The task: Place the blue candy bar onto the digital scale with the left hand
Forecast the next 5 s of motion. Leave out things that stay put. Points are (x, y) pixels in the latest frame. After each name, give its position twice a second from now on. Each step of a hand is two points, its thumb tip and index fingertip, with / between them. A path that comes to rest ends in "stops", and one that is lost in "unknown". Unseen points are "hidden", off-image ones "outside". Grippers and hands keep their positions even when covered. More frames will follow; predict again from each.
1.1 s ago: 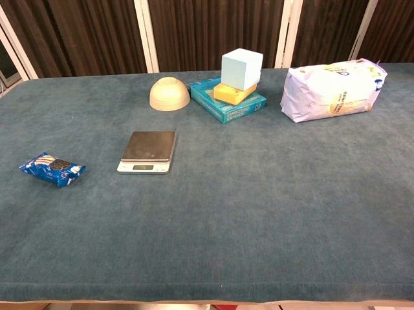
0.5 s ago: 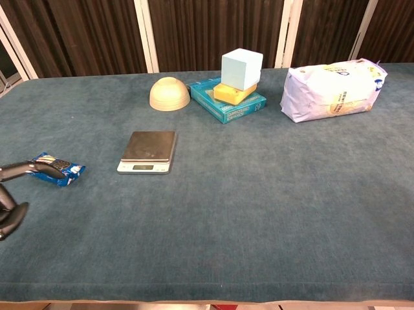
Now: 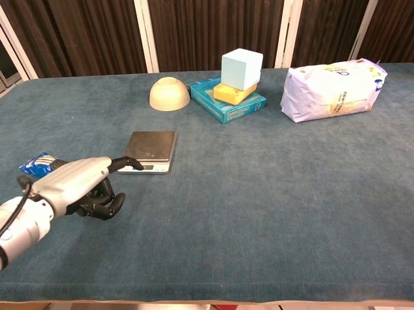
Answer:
blue candy bar packet: (52, 170) (52, 170) (52, 170) (52, 170) (52, 170) (52, 170) (52, 170) (52, 170) (53, 170) (64, 167) (98, 135)
left robot hand: (122, 194)/(142, 169) (120, 181)/(136, 160) (111, 181)/(127, 163) (108, 181)/(125, 169) (107, 183)/(125, 169) (105, 186)/(122, 169) (102, 177)/(118, 151) (58, 156)/(73, 106) (27, 185)/(45, 145) (49, 175)/(56, 157) (84, 127)/(87, 115)

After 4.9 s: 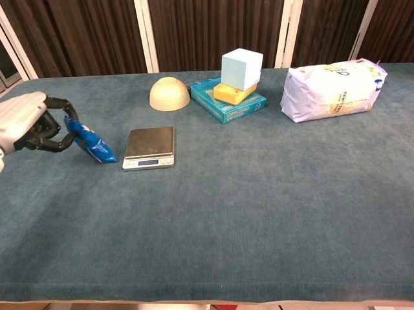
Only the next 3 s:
blue candy bar packet: (90, 141) (131, 112) (142, 120) (140, 125) (142, 131) (143, 135) (143, 137)
left robot hand: (74, 133)/(77, 122) (124, 103)/(125, 89) (136, 111)/(137, 98) (131, 121)/(132, 109) (124, 132)/(127, 127) (126, 145)/(132, 110) (114, 142)/(119, 91)

